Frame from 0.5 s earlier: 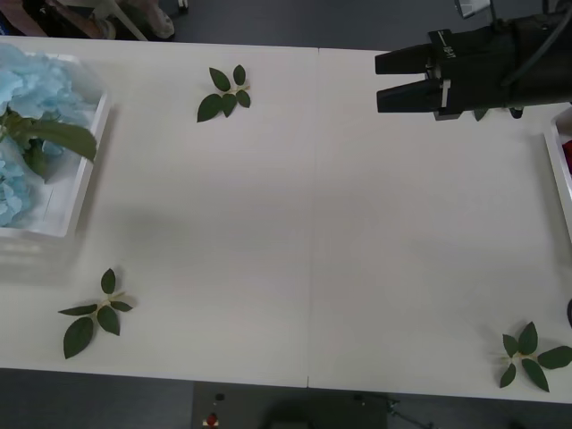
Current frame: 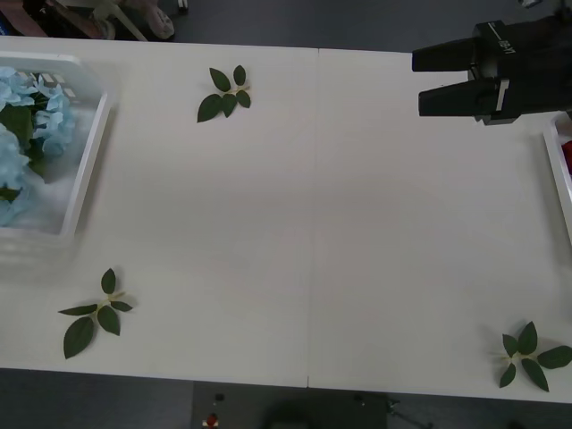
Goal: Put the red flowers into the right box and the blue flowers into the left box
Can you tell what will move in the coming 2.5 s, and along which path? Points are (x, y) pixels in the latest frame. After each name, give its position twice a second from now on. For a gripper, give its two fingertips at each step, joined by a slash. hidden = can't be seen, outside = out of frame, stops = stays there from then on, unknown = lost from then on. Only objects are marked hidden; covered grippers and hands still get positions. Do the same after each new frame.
blue hydrangea flower: (5, 168) (32, 183) (38, 187) stops
robot's left gripper: outside outside outside (162, 178)/(137, 138) (192, 185)/(169, 130) (201, 214)/(180, 158)

